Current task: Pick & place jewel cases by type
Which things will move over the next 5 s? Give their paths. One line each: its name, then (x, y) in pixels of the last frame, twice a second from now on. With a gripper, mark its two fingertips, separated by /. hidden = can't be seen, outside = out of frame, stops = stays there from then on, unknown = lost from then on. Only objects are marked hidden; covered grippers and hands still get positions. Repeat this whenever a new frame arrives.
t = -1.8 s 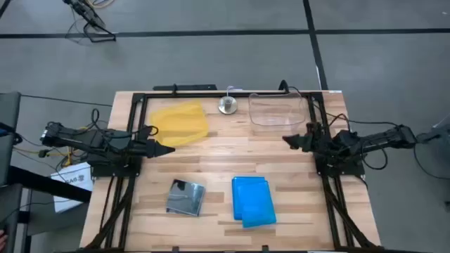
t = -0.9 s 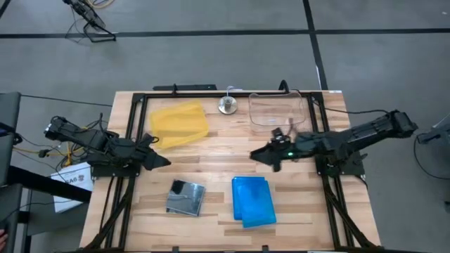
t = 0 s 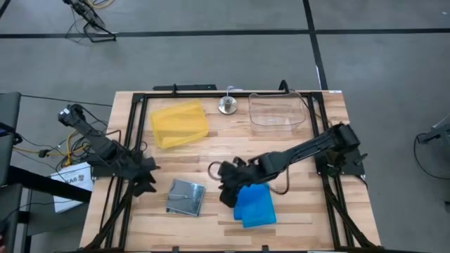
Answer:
robot's left gripper: (155, 184)/(155, 193) (159, 184)/(162, 190) (159, 189)/(164, 192) (164, 191)/(169, 195) (165, 191)/(170, 195) (166, 191)/(171, 194) (166, 190)/(171, 194) (168, 188)/(173, 191) stops
robot's right gripper: (219, 189)/(221, 184) (215, 195)/(216, 190) (209, 198)/(211, 193) (208, 197)/(209, 192) (205, 199)/(206, 198) (205, 201)/(205, 201) (202, 197)/(202, 197) (197, 190)/(197, 190) (197, 190)/(197, 190) (202, 188)/(202, 188) (206, 197)/(206, 197)

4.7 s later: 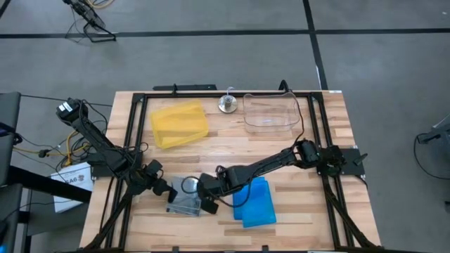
robot's right gripper: (210, 193)/(210, 193) (205, 198)/(205, 198) (204, 199)/(204, 199) (200, 196)/(200, 196) (190, 189)/(190, 189) (194, 190)/(194, 190) (202, 197)/(202, 197) (196, 196)/(196, 196) (196, 190)/(196, 190) (203, 197)/(203, 197) (201, 196)/(201, 196)

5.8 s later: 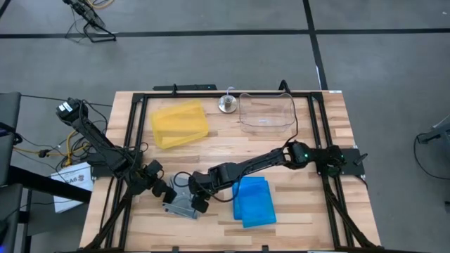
black jewel case: (180, 192) (179, 193) (178, 193) (176, 193) (173, 193) (172, 192) (173, 191) (174, 179) (175, 163) (175, 147) (178, 139)
robot's left gripper: (166, 185)/(171, 190) (166, 185)/(171, 190) (166, 186)/(170, 190) (164, 187)/(166, 189) (161, 184)/(163, 186) (163, 184)/(163, 184) (165, 183)/(165, 183) (169, 181)/(169, 182) (171, 170)/(171, 170) (162, 144)/(162, 145) (167, 134)/(168, 135)
robot's right gripper: (201, 195)/(201, 195) (192, 197)/(192, 197) (189, 192)/(189, 192) (188, 191)/(188, 191) (183, 180)/(183, 180) (179, 172)/(179, 172) (180, 170)/(180, 170) (186, 158)/(186, 158) (194, 156)/(194, 156) (226, 137)/(226, 137) (237, 135)/(237, 135)

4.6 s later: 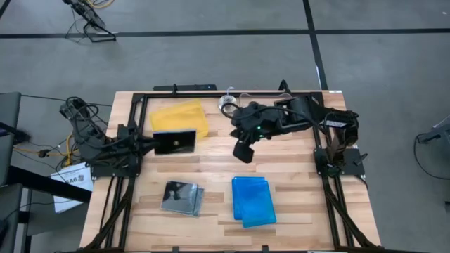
black jewel case: (174, 142) (179, 138) (183, 135) (181, 130) (180, 127) stops
robot's left gripper: (162, 140)/(162, 141) (170, 134)/(170, 136) (172, 134)/(173, 135) (171, 130)/(172, 131) (169, 126)/(170, 126) (176, 126)/(177, 126) (174, 130)/(175, 131) (182, 136)/(182, 137) (185, 135)/(186, 137) (183, 137)/(185, 141) (181, 134)/(187, 141)

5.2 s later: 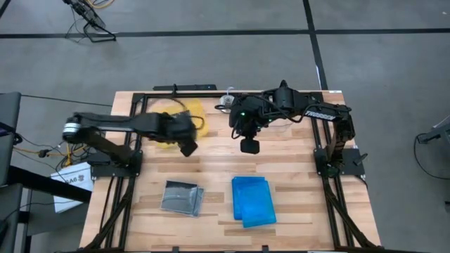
robot's left gripper: (180, 130)/(186, 137) (167, 138)/(173, 141) (165, 162)/(171, 163) (160, 176)/(166, 176) (158, 184)/(164, 185) (157, 188)/(163, 190) (161, 195)/(166, 196) (162, 193)/(168, 194) (164, 194)/(169, 194) stops
robot's right gripper: (238, 135)/(238, 135) (232, 162)/(232, 162) (223, 175)/(223, 175) (209, 183)/(209, 183) (199, 199)/(199, 199) (197, 195)/(197, 195) (198, 196)/(198, 196) (200, 201)/(200, 201) (198, 200)/(198, 200) (189, 193)/(189, 193) (176, 186)/(176, 186)

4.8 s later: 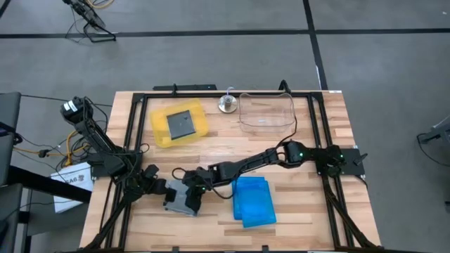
black jewel case: (180, 197) (180, 197) (179, 196) (179, 196) (176, 194) (173, 191) (168, 188) (165, 189) (163, 189) (160, 188) (161, 179)
robot's left gripper: (166, 192)/(170, 192) (166, 191)/(170, 192) (166, 190)/(171, 191) (166, 190)/(171, 191) (166, 190)/(171, 191) (167, 190)/(172, 190) (169, 191)/(171, 192) (169, 193)/(169, 193) (168, 191)/(168, 191) (156, 194)/(156, 194) (156, 188)/(156, 188)
robot's right gripper: (186, 194)/(186, 194) (177, 182)/(177, 182) (194, 198)/(194, 198) (198, 207)/(198, 207) (196, 207)/(196, 207) (187, 199)/(187, 199) (185, 196)/(185, 196) (183, 193)/(183, 193) (187, 191)/(187, 191) (200, 188)/(200, 188) (199, 185)/(199, 185)

